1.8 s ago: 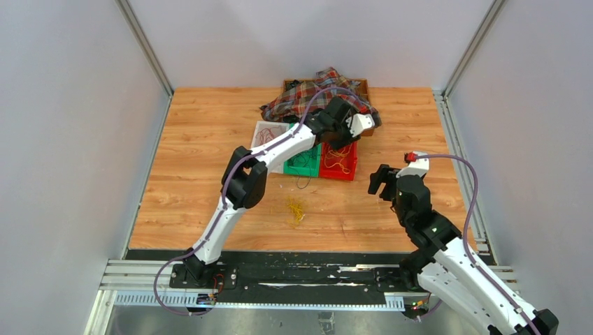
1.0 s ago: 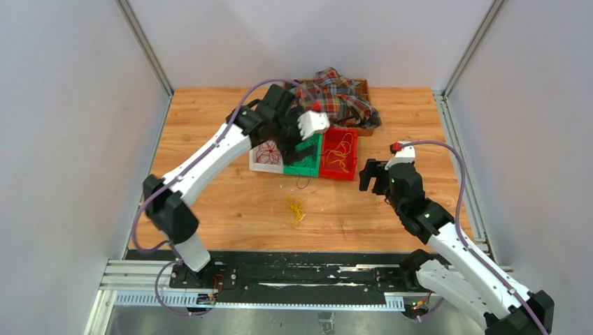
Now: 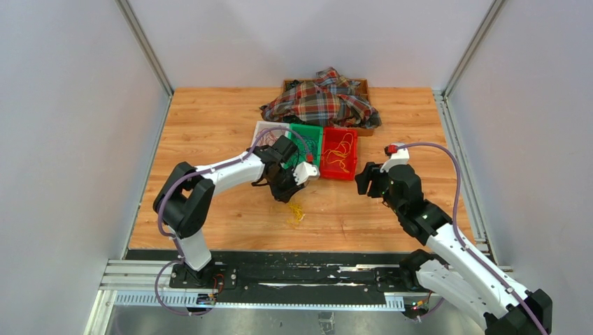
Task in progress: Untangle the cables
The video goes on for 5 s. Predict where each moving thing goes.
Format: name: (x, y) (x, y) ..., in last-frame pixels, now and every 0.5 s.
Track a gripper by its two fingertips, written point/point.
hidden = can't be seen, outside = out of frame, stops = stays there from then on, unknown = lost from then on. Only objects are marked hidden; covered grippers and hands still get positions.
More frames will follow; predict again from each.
long yellow cable: (296, 209) (296, 201) (298, 186) (296, 178) (294, 173) (297, 151) (292, 118) (273, 94) (302, 114) (331, 133) (342, 144)
coiled yellow cable: (296, 212) (297, 210) (298, 196) (295, 184) (293, 180) (294, 189) (292, 202) (286, 227) stops
robot's left gripper: (287, 198)/(288, 202) (291, 182)/(291, 182) (291, 167)/(291, 167) (290, 170)/(290, 170) (291, 167)/(291, 167) (293, 140)/(293, 140) (283, 94)/(283, 94) (266, 72)/(266, 72) (304, 121)/(304, 121) (326, 122)/(326, 122) (340, 126)/(340, 126)
robot's right gripper: (357, 176)/(373, 175) (351, 174)/(367, 172) (312, 178)/(326, 162) (295, 181)/(304, 166) (287, 174)/(293, 164) (286, 187)/(290, 181) (289, 200)/(292, 196) (292, 202)/(298, 197) (309, 168)/(320, 160) (339, 151)/(352, 150) (369, 170)/(386, 172)

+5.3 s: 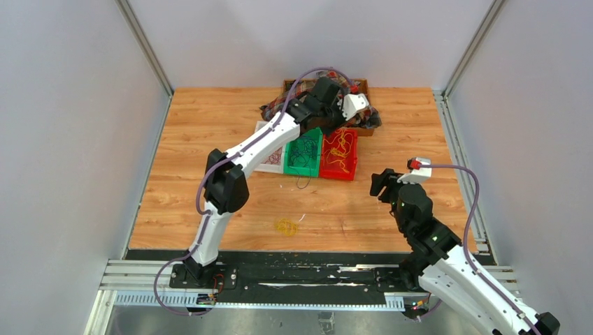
coiled yellow cable: (286, 227) (286, 227) (286, 227) (286, 227) hidden (308, 155) (339, 154) stops
robot's left gripper: (339, 128)/(339, 128) (335, 134)/(340, 144) (318, 111)/(331, 133) (239, 101)/(262, 116) (216, 121)/(240, 134) (215, 127)/(239, 140) (208, 128)/(233, 140) (207, 135)/(232, 145) (214, 166)/(238, 172) (214, 167)/(238, 173) (212, 161)/(236, 166)
robot's right gripper: (374, 174)/(391, 177) (375, 175)/(392, 177) (352, 177)/(371, 175) (282, 220)/(294, 206) (283, 228)/(284, 226) (313, 148)/(313, 148) (335, 139)/(336, 138) (349, 134)/(372, 131) (411, 174)/(435, 181) (402, 174)/(427, 179) (395, 167)/(421, 171)

